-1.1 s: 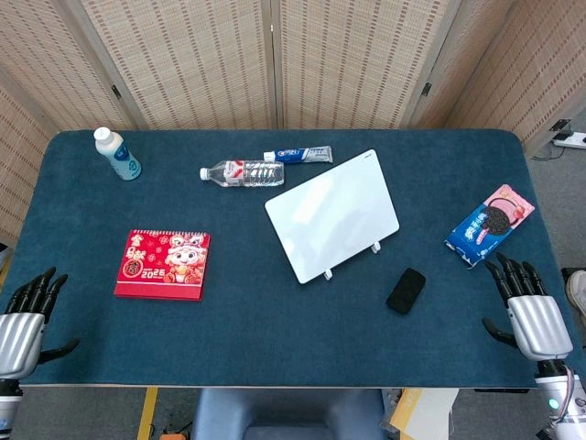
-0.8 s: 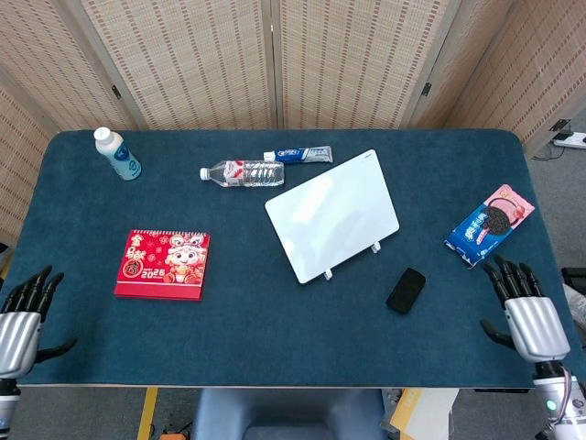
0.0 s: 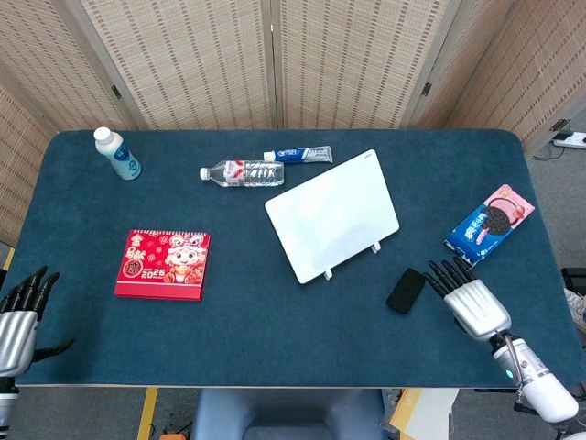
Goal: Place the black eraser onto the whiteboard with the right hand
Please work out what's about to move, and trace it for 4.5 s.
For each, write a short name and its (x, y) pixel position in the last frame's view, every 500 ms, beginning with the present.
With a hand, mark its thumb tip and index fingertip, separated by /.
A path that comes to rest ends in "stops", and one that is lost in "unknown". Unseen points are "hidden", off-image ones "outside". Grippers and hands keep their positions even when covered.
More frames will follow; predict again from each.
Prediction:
black eraser: (406, 291) (406, 291) (406, 291) (411, 294) (407, 268) (386, 235) (361, 209) stops
left robot hand: (74, 339)/(59, 273) (72, 339)/(56, 273) (72, 338)/(54, 273) (69, 335)/(49, 272) (71, 337)/(53, 273) (71, 339)/(53, 274) (69, 341)/(49, 275) (69, 345)/(50, 278) (64, 342)/(42, 276) (65, 344)/(44, 278)
right robot hand: (447, 312)/(424, 274) (414, 301)/(398, 262) (405, 297)/(388, 261) (402, 292)/(386, 257) (400, 261)/(392, 227) (381, 224)/(377, 192) (355, 197)/(353, 169) (354, 195)/(353, 173) (376, 234)/(365, 197) (410, 274)/(409, 221)

